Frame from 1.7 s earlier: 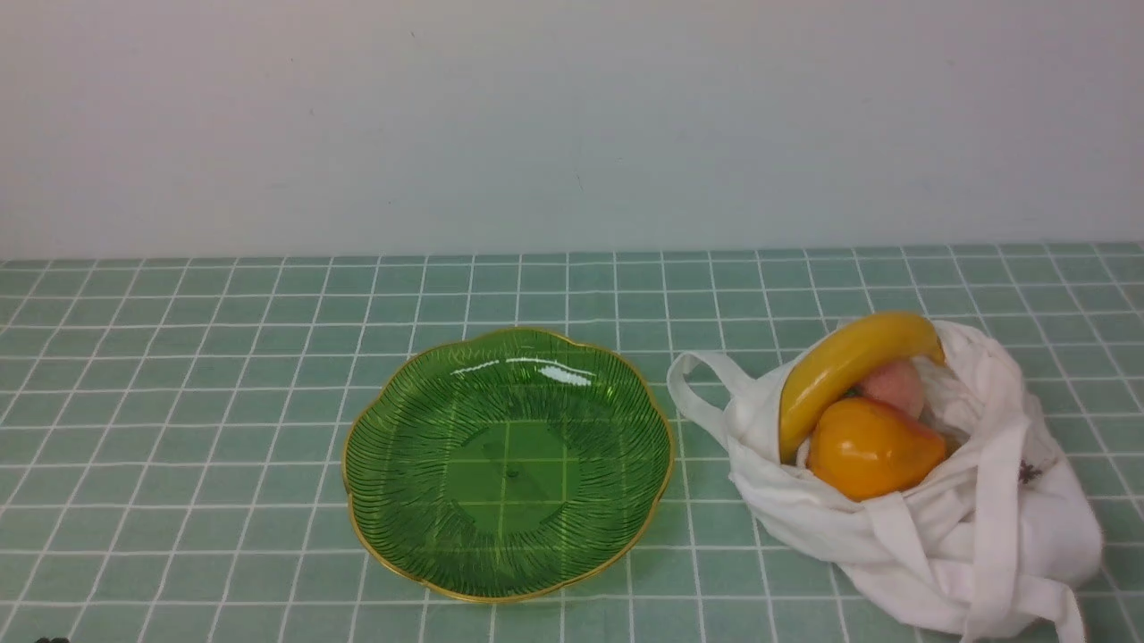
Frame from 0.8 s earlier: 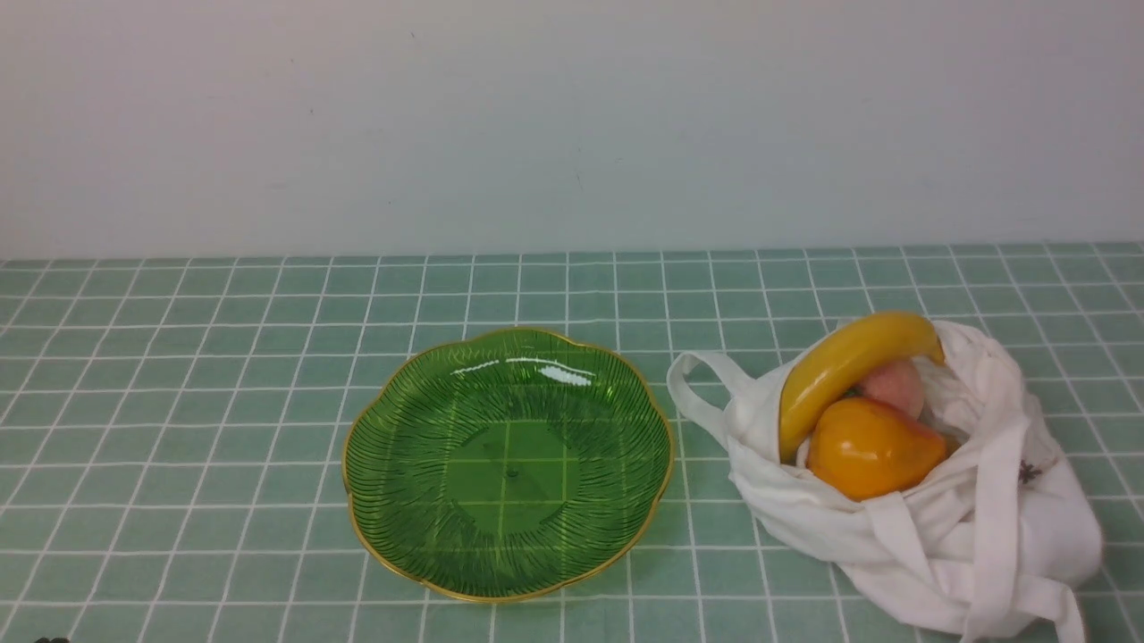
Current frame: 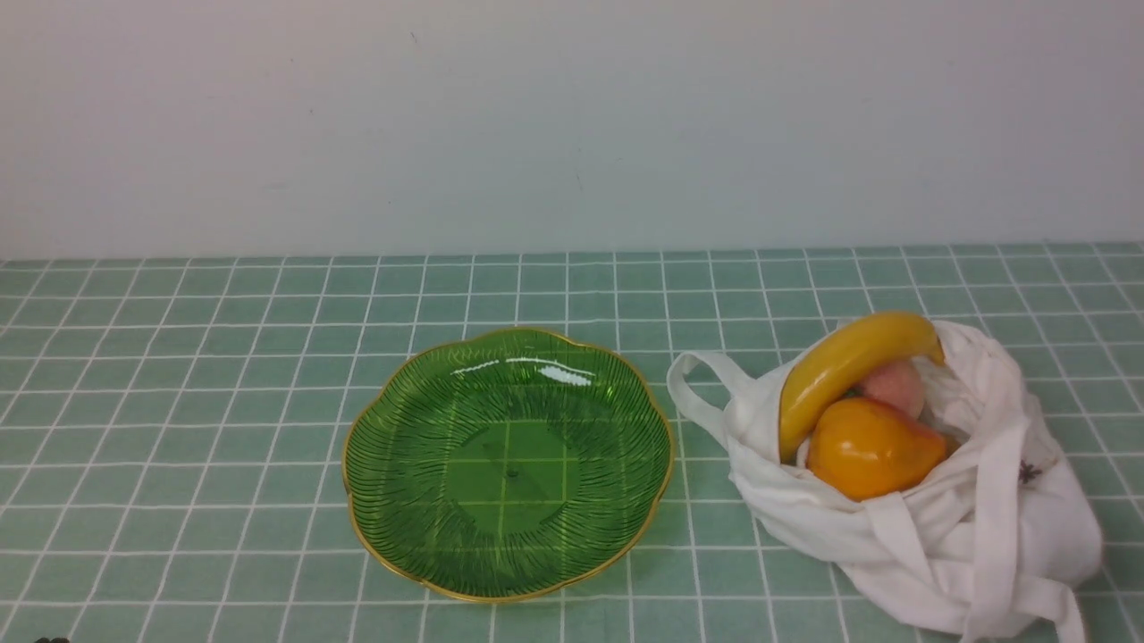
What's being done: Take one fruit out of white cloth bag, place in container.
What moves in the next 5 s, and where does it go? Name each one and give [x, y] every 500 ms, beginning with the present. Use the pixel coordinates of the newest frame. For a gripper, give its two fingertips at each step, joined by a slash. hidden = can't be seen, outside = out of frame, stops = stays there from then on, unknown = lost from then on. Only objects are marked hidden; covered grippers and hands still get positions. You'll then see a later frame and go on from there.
yellow banana: [846, 364] [846, 364] [846, 364] [846, 365] [846, 368] [842, 363] [834, 356] [825, 348] [824, 350] [820, 354] [823, 343]
robot's right gripper: outside outside outside [998, 340]/[1019, 344] [859, 325]/[936, 360] [824, 341]/[892, 380] [835, 325]/[890, 358] [860, 346]/[860, 347] [826, 338]/[841, 346] [772, 340]/[823, 375] [786, 347]/[819, 364]

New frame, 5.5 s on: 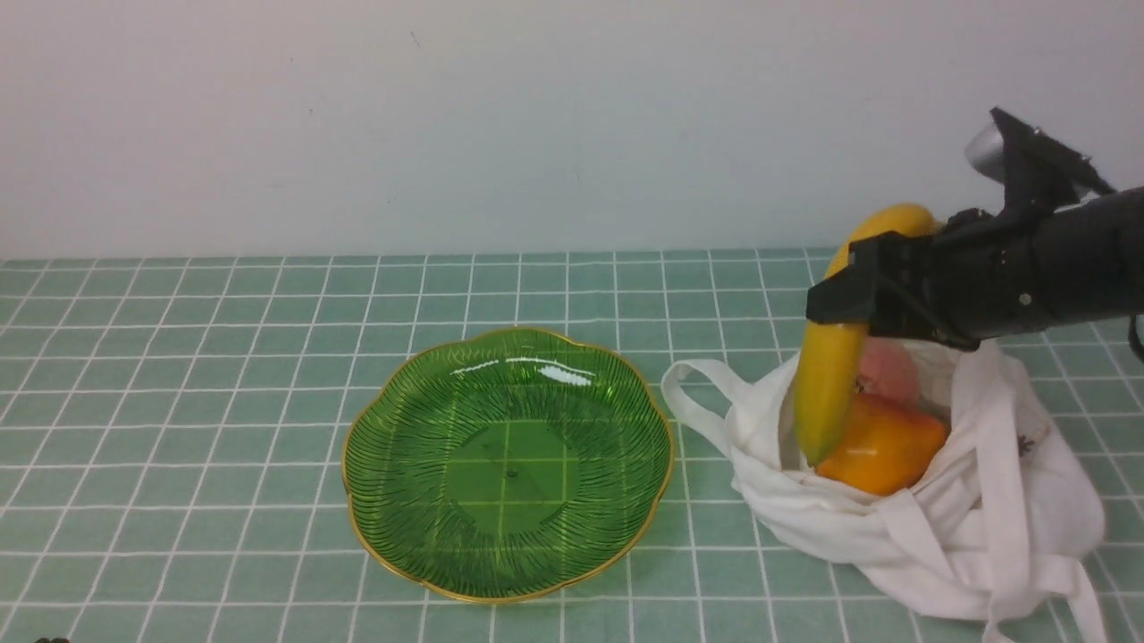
yellow banana: [844, 321] [652, 320] [537, 413] [462, 410] [469, 425] [475, 439] stops
robot's right gripper: [813, 307]/[850, 318] [591, 322]/[627, 325] [510, 416]/[560, 415] [527, 391]/[587, 381] [1055, 63]/[1055, 62] outside outside outside outside outside outside

